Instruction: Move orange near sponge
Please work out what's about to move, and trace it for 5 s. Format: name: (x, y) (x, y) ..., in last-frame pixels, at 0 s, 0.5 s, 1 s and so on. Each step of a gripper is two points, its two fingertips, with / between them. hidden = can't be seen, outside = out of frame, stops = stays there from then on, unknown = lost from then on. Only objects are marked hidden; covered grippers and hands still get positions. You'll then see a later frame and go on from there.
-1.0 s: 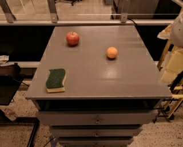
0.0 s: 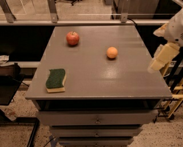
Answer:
orange: (112, 53) (112, 53) (112, 53) (112, 53) (112, 53) (112, 53) (112, 52) (112, 51) (112, 51) (114, 46) (116, 44)
robot gripper: (150, 71)/(154, 33) (138, 62)/(148, 33) (130, 60)/(140, 34) (121, 59)/(133, 35) (117, 59)/(128, 36) (115, 60)/(125, 37) (113, 60)/(121, 40) (112, 58)/(117, 44) (112, 57)/(114, 47) (114, 53)/(116, 43) (116, 52)/(118, 41)

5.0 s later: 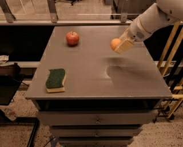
orange: (116, 44) (110, 48) (96, 55) (85, 64) (77, 69) (75, 72) (74, 73) (74, 74) (73, 74) (74, 75) (76, 73)
robot gripper: (116, 52)/(118, 41) (111, 55)/(112, 43) (99, 62)/(97, 50) (89, 70)/(85, 57) (83, 76)/(77, 63) (81, 78)/(75, 65) (80, 79)/(74, 67) (79, 80)/(73, 67) (79, 80)/(73, 67) (81, 83)/(72, 64) (86, 87)/(71, 58)

